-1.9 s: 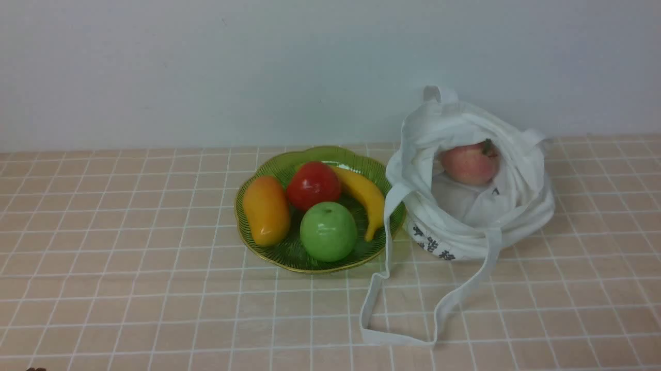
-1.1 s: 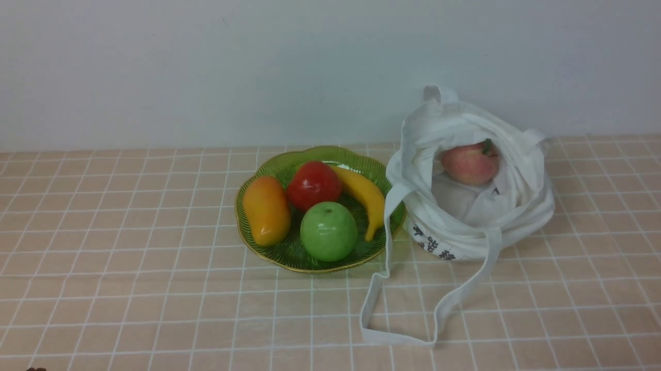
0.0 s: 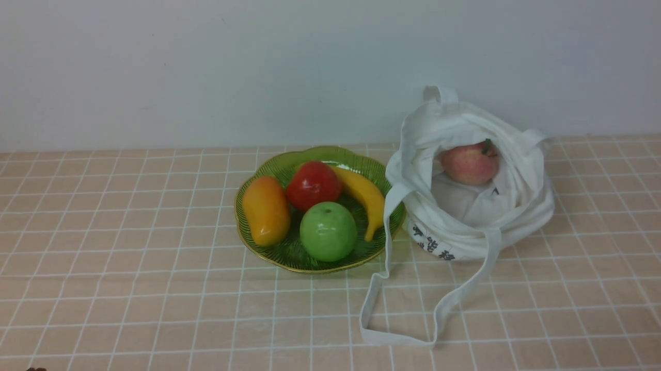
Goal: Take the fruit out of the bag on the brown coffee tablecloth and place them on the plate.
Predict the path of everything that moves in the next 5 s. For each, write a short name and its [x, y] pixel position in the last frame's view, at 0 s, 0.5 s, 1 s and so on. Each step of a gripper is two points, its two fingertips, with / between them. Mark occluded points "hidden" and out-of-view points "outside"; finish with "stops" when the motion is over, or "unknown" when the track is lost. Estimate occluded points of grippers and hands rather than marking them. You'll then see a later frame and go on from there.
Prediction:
pink peach: [470, 163] [470, 163] [470, 163] [470, 163] [470, 163] [472, 162] [476, 163] [478, 164] [493, 178] [418, 136] [346, 165]
robot's right gripper: outside outside outside [557, 246]/[559, 246] [461, 178]/[495, 176] [452, 150]/[496, 152] [457, 169]/[498, 162] [464, 172]/[493, 167] [482, 183]/[515, 178] [419, 145]/[450, 142] [340, 178]/[369, 168]

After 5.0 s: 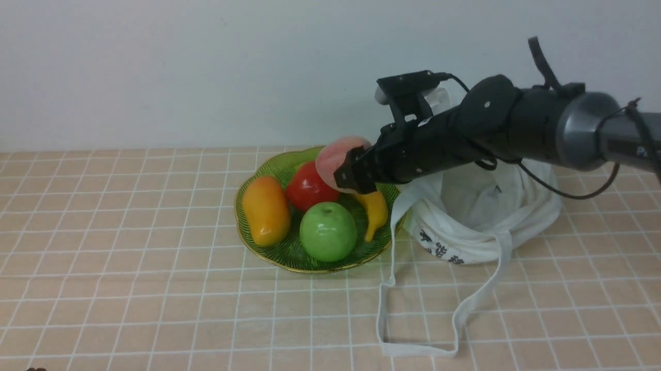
pink peach: [346, 165] [349, 173] [359, 188] stops
robot's right gripper: [340, 178]/[369, 168] [333, 185]/[373, 172] [335, 136]/[378, 115] [456, 74]/[467, 66] outside outside outside outside outside outside outside

